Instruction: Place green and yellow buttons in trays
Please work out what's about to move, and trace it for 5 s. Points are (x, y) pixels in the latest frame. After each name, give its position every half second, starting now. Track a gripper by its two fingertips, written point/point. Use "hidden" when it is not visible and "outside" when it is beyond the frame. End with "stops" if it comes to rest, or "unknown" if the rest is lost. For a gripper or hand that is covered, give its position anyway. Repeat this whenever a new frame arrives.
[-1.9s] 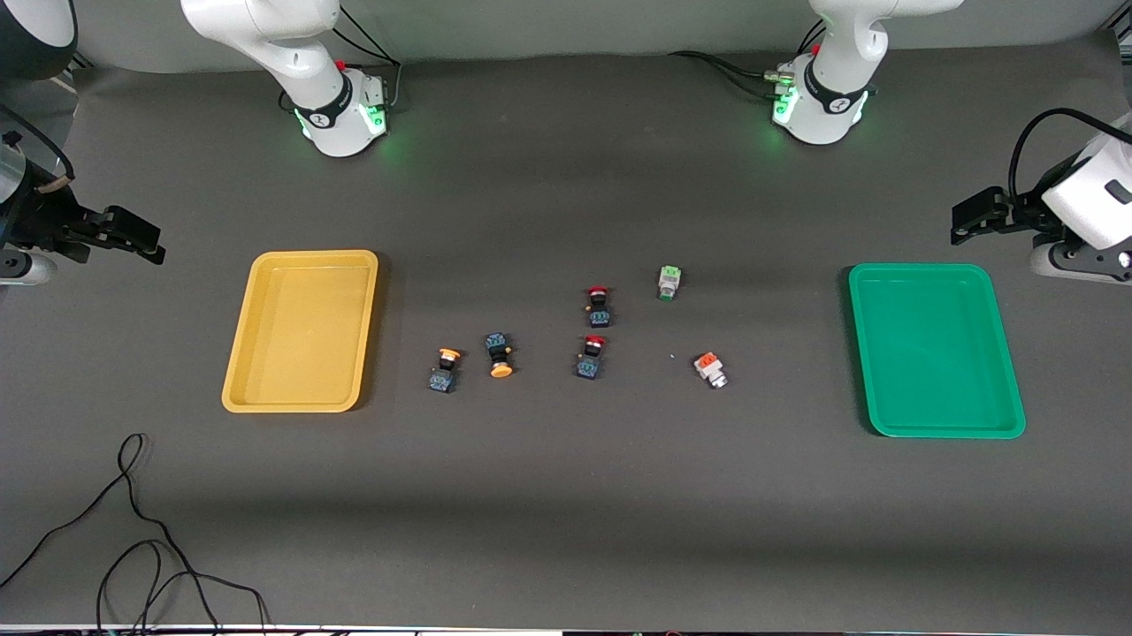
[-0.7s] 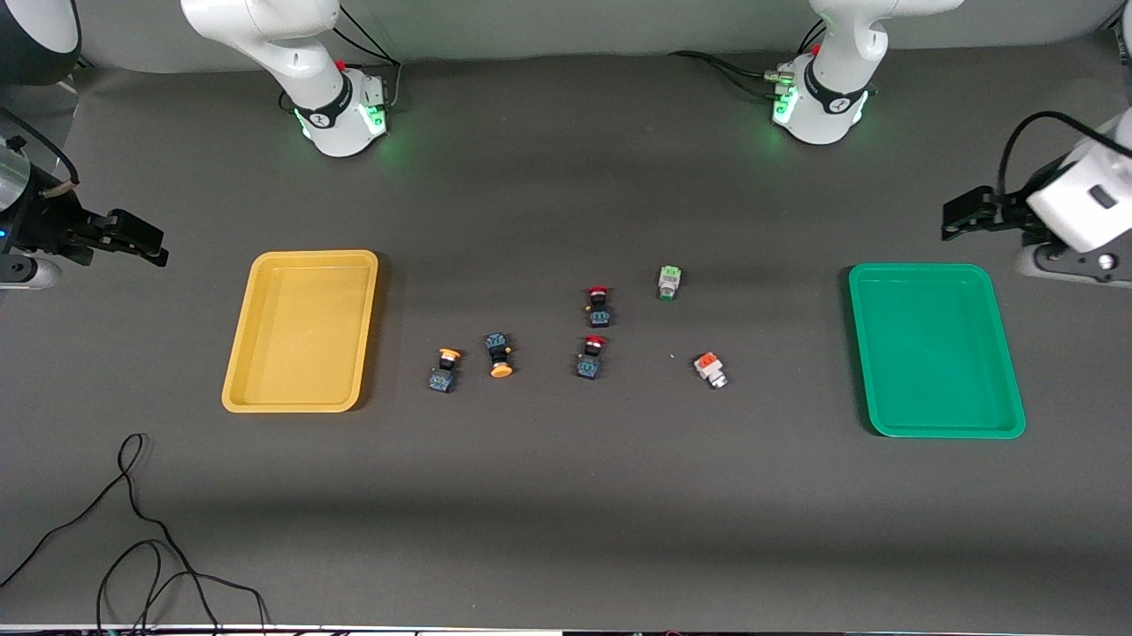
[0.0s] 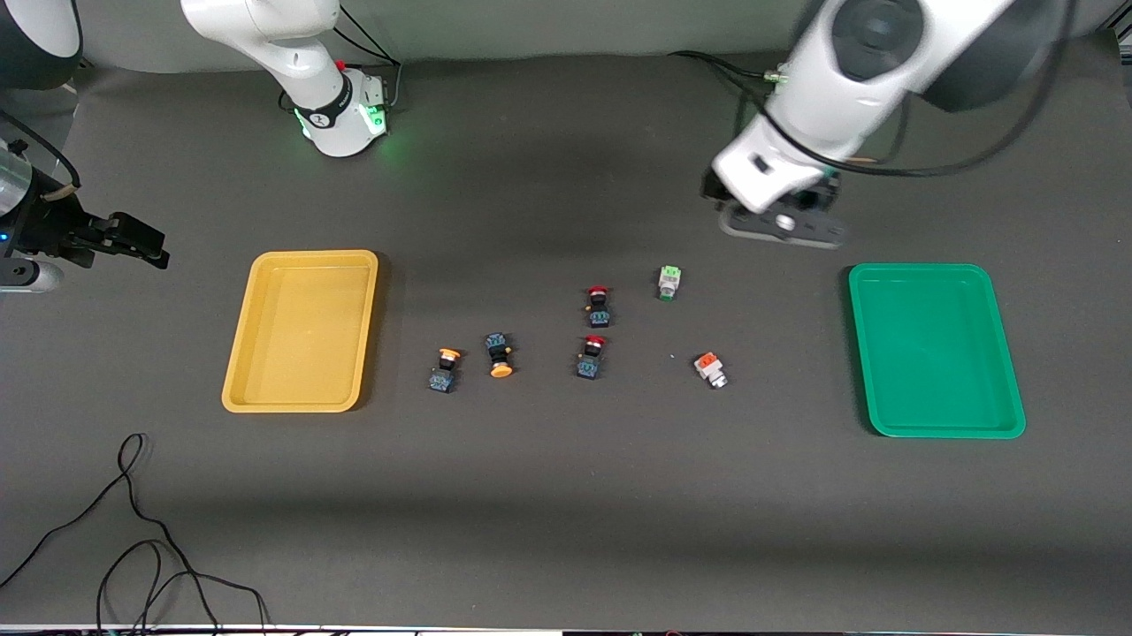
white button with green top: (669, 281) (669, 281) (669, 281) hidden hidden hidden hidden hidden (973, 343) (934, 350) (904, 355)
black button with yellow cap: (444, 369) (444, 369) (444, 369) (444, 369) (444, 369) (444, 369) (444, 371) (426, 364) (400, 353) (358, 346) (327, 341)
robot's left gripper: (722, 205)/(788, 213) (680, 198)/(740, 206) (664, 258)/(714, 265) (657, 279)/(702, 286) (650, 277)/(693, 282) (662, 282)/(681, 283) (689, 284)/(712, 283) (867, 295)/(894, 293) (954, 343)/(978, 342) (900, 354)/(922, 354) (923, 350)/(970, 351)
robot's right gripper: (95, 262)/(164, 263) (104, 262)/(173, 262) (243, 266)/(307, 265) (337, 325)/(393, 326) (391, 372)/(440, 375) (410, 391)/(454, 396) (424, 380)/(467, 384) (432, 377)/(451, 379) (386, 357)/(407, 360) (300, 346)/(320, 345) (321, 348)/(341, 347)

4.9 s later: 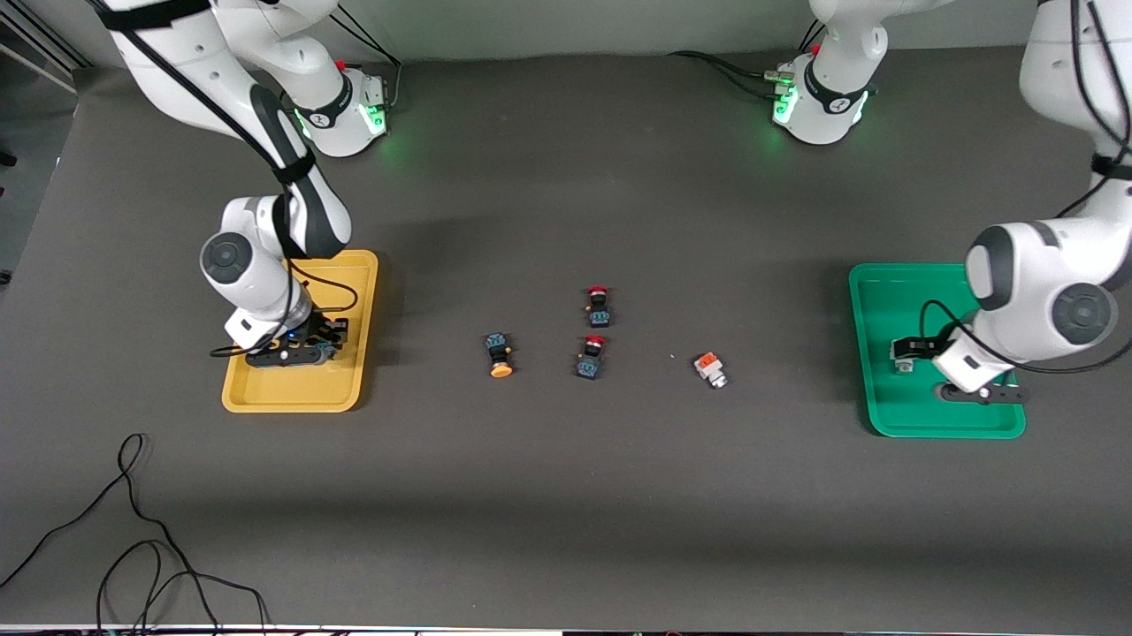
white button with orange top: (709, 369) (709, 369) (709, 369) (709, 369) (709, 369) hidden hidden (957, 345) (991, 348) (983, 351) (959, 353)
black button with yellow cap: (499, 355) (499, 355) (499, 355) (499, 355) (499, 355) (499, 355) (500, 354) (465, 346) (357, 339) (299, 341) (270, 345)
robot's left gripper: (903, 354)/(947, 355) (970, 343)/(1033, 344) (806, 350)/(864, 347) (700, 345)/(751, 325) (689, 369)/(732, 350) (694, 370)/(718, 359) (726, 368)/(746, 358) (883, 335)/(908, 331) (1007, 334)/(1032, 335) (955, 337)/(977, 338) (980, 336)/(1026, 340)
robot's right gripper: (319, 347)/(338, 346) (316, 349)/(345, 347) (284, 332)/(333, 327) (338, 327)/(389, 327) (456, 332)/(505, 333) (474, 360)/(519, 361) (485, 365)/(511, 365) (471, 353)/(488, 354) (354, 334)/(373, 336) (260, 354)/(279, 353) (266, 353)/(282, 352)

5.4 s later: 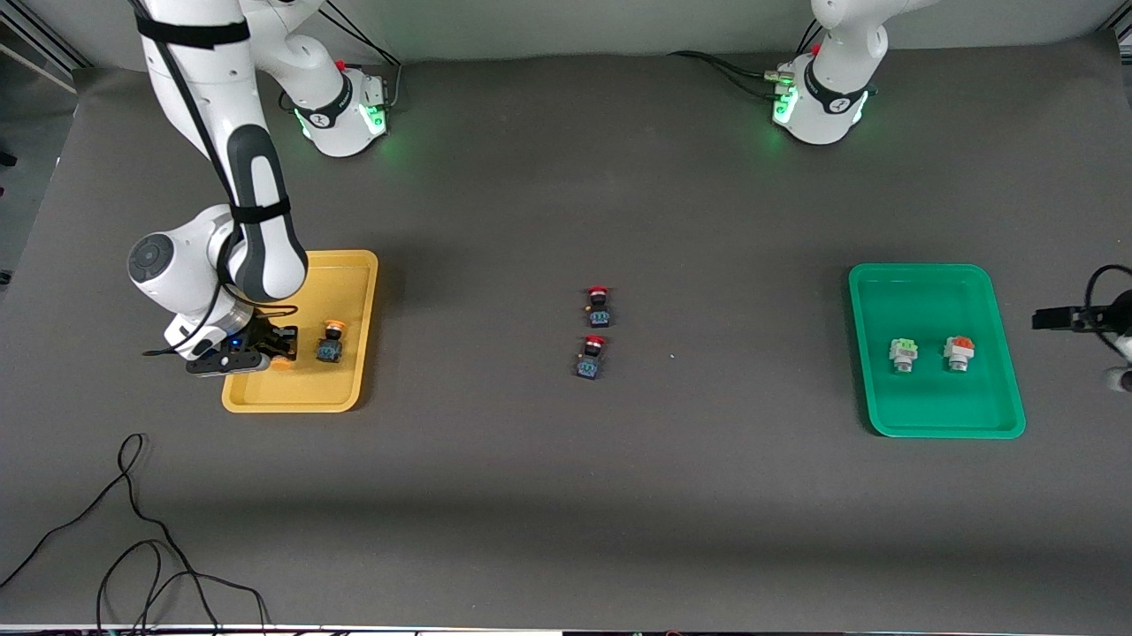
robot's left gripper: (1039, 322)/(1105, 324) (1053, 270)/(1128, 274) (964, 249)/(1041, 253) (945, 245)/(1022, 251) (944, 240)/(1020, 246) (945, 240)/(1021, 246) (946, 240)/(1022, 247) (952, 242)/(1028, 249) stops
robot's right gripper: (276, 358)/(292, 356) (278, 361)/(294, 359) (272, 362)/(298, 359) (260, 363)/(305, 357) (264, 365)/(308, 359) (201, 359)/(247, 349) (117, 296)/(174, 286) (59, 266)/(133, 259) (87, 264)/(158, 265) (98, 279)/(169, 280) (74, 265)/(146, 262)

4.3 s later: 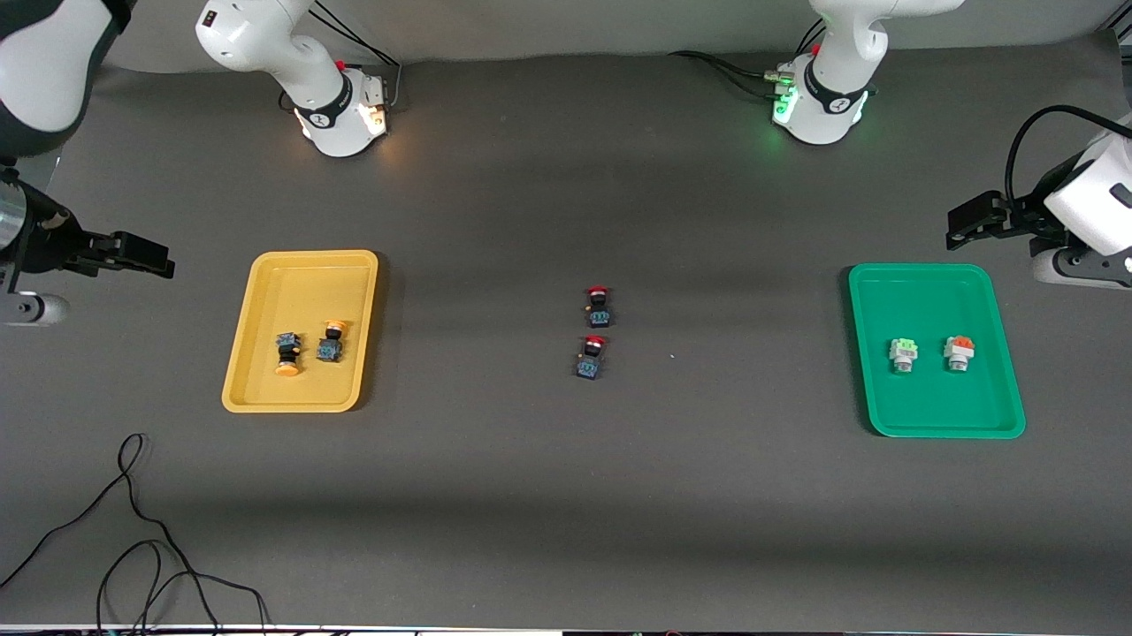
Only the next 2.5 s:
robot's right gripper: (100, 269)/(169, 270) (85, 274)/(158, 274) (66, 257)/(138, 252) (104, 243)/(173, 237) stops

